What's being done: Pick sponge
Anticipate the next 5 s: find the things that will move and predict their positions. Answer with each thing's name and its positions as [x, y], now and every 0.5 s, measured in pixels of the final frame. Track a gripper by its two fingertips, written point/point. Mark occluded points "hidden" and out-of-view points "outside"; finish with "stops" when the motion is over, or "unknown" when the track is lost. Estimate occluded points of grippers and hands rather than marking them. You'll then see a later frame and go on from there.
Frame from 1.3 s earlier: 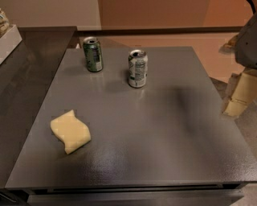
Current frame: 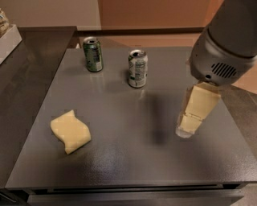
yellow sponge: [71, 131] [71, 131] [71, 131] [71, 131] [71, 131] [71, 131] [71, 131] [73, 128] [75, 124] [79, 109] [82, 93]
robot gripper: [184, 134]/[191, 65] [147, 141]/[167, 75] [114, 144]/[148, 85] [92, 147]/[131, 93] [71, 150]/[116, 102] [58, 150]/[104, 103] [50, 151]/[96, 104] [62, 143]/[84, 115] [67, 137]/[82, 116] [72, 121]/[85, 101] [77, 106]/[88, 87]

